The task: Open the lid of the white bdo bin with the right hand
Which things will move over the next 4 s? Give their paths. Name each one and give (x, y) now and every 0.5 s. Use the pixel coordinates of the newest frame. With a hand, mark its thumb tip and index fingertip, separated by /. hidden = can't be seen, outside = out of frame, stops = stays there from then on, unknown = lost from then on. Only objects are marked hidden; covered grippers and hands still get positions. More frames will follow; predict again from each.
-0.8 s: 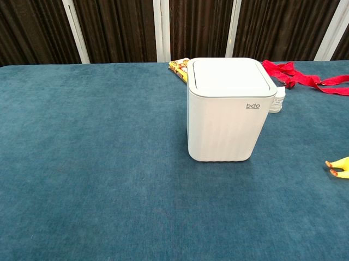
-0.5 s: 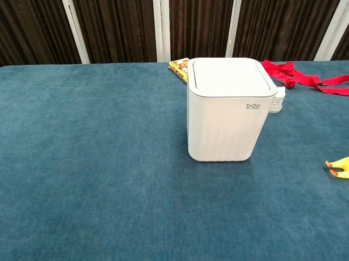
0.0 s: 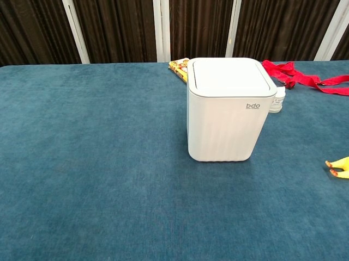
white bin lid: (230, 76) (230, 76) (230, 76) (230, 76) (230, 76) (230, 76) (230, 76) (230, 76) (231, 47)
right robot hand: outside outside outside (348, 79)/(307, 58) (316, 78)/(270, 61) (296, 86)/(251, 72) (286, 99)/(242, 86) (285, 101)/(242, 88) (311, 58)/(278, 34)

